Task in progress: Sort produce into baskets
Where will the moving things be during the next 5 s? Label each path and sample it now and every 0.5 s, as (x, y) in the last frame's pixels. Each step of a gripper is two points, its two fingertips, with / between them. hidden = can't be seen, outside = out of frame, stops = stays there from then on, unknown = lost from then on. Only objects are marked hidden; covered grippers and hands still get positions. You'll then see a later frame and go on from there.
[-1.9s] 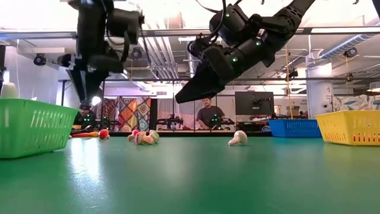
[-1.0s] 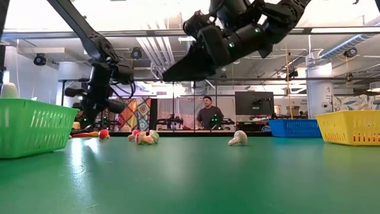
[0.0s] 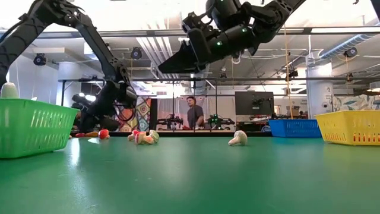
orange pepper: (91, 134) (93, 134) (93, 134) (93, 134) (99, 136) (100, 136) (100, 136) (103, 136) (106, 136) stops
red chili pepper: (81, 135) (85, 135) (87, 135) (87, 135) (80, 135) (82, 135) (82, 135) (93, 136) (102, 136) hidden hidden
robot's left gripper: (82, 132)/(82, 132) (83, 133)/(83, 133) (90, 129)/(90, 129) (93, 132)/(93, 132) (99, 130)/(99, 130) (83, 126)/(83, 126) (79, 134)/(79, 134) (92, 135)/(92, 135) (102, 134)/(103, 135) (108, 126)/(110, 131) (106, 131)/(106, 135)
robot's right gripper: (162, 69)/(164, 71) (165, 73)/(167, 75) (166, 75)/(168, 77) stops

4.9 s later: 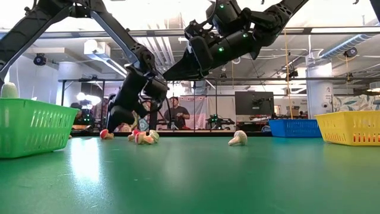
orange pepper: (107, 136) (108, 136) (108, 135) (124, 132) (162, 125) (201, 117) (209, 128) (204, 137) (202, 139) (204, 139) (218, 136)
robot's left gripper: (107, 129)/(108, 133) (107, 133)/(106, 137) (108, 134)/(104, 137) (107, 137)/(106, 137) (164, 118)/(164, 118) (205, 116)/(205, 116) (209, 133)/(209, 133) (200, 136)/(199, 133) (172, 114)/(170, 110) (161, 78)/(159, 74) (152, 59)/(149, 56)
robot's right gripper: (167, 76)/(169, 78) (167, 77)/(169, 79) (167, 78)/(169, 79) (167, 78)/(170, 79) (174, 74)/(175, 75) (224, 106)/(228, 106) (237, 108)/(242, 107) (233, 108)/(238, 108) (214, 112)/(217, 113) (200, 136)/(201, 133) (207, 143)/(207, 142)

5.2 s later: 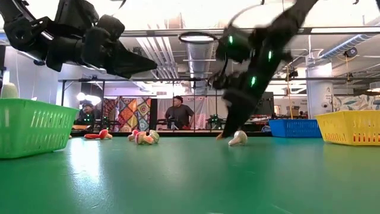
orange pepper: (226, 134) (313, 117) (365, 107) hidden hidden hidden hidden hidden hidden hidden hidden
red chili pepper: (93, 136) (93, 136) (93, 136) (93, 136) (93, 136) (93, 136) (93, 136) (112, 122) (136, 105) (163, 96) (192, 121)
robot's left gripper: (156, 65)/(154, 63) (158, 66)/(158, 65) (161, 87)/(161, 87) (154, 81)/(156, 80) (119, 87)/(121, 87) (96, 120)/(98, 120) (89, 136)/(91, 137) (91, 141)/(92, 141) (99, 110)/(99, 110) (165, 99)/(165, 99) (191, 127)/(191, 127)
robot's right gripper: (224, 133)/(224, 133) (336, 73)/(337, 73) (367, 127)/(368, 126) (356, 121)/(369, 117) (270, 72)/(278, 72) (256, 84)/(262, 85) (247, 87)/(252, 88) (244, 84)/(250, 85) (243, 89)/(249, 88) (222, 97)/(228, 95) (224, 98)/(229, 95)

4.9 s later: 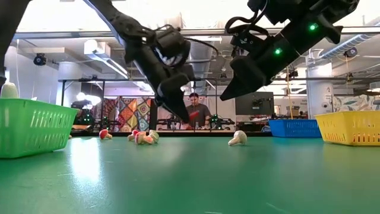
red chili pepper: (191, 117) (195, 138) (195, 139) hidden hidden (291, 76) (337, 93) hidden hidden hidden hidden
robot's left gripper: (188, 121)/(189, 121) (191, 136)/(192, 136) (178, 93)/(177, 91) (149, 91)/(145, 87) (144, 94)/(141, 90) (146, 102)/(143, 100) (155, 91)/(155, 91) (157, 83)/(157, 83) (152, 70)/(151, 68) (129, 50)/(126, 44) (75, 100)/(80, 97)
robot's right gripper: (223, 97)/(229, 94) (224, 102)/(229, 100) (204, 100)/(207, 101) (191, 134)/(193, 133) (194, 144)/(194, 144) (228, 106)/(229, 106) (334, 100)/(335, 99) (348, 120)/(355, 117) (308, 79)/(319, 78) (201, 47)/(208, 53) (175, 84)/(181, 86)

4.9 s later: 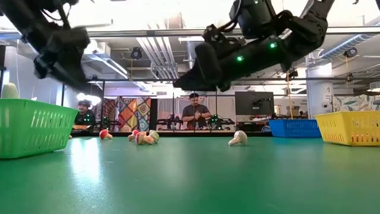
red chili pepper: hidden hidden hidden hidden hidden hidden (167, 111) (172, 126) (175, 139) stops
red-capped mushroom: (134, 135) (137, 135) (141, 135) (144, 135) (143, 135) stops
robot's left gripper: (86, 91)/(89, 88) (57, 110)/(59, 110) (42, 127)/(39, 129) (38, 136)/(31, 140) (37, 142)/(35, 143) (118, 112)/(118, 112) (176, 121)/(177, 120) (185, 131)/(188, 130) (169, 76)/(170, 73) (145, 80)/(145, 77) (143, 87)/(141, 85)
robot's right gripper: (177, 84)/(184, 86) (174, 76)/(180, 79) (175, 80)/(181, 83) (176, 83)/(182, 85) (176, 82)/(182, 85) (176, 82)/(182, 84) (188, 96)/(194, 95) (199, 104)/(205, 101) (201, 110)/(207, 106) (183, 108)/(186, 108) (180, 122)/(182, 121)

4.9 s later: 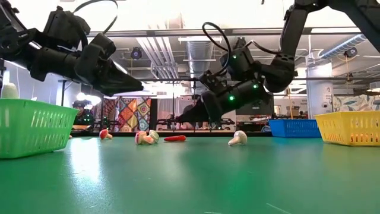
red chili pepper: (175, 139) (170, 139) (169, 139) (200, 106) (284, 84) (347, 84) hidden hidden hidden hidden hidden
robot's left gripper: (142, 87)/(141, 85) (145, 80)/(144, 78) (142, 65)/(139, 60) (135, 53)/(131, 49) (137, 58)/(133, 54) (138, 53)/(135, 49) (138, 51)/(135, 47) (138, 52)/(134, 47) (135, 48)/(131, 43) stops
robot's right gripper: (180, 119)/(183, 118) (173, 139)/(175, 137) (170, 143)/(171, 142) (186, 109)/(186, 109) (276, 69)/(277, 70) (371, 77)/(371, 77) (358, 111)/(359, 111) (349, 123)/(356, 120) (317, 75)/(327, 73) (251, 66)/(258, 71) (238, 135)/(244, 131)

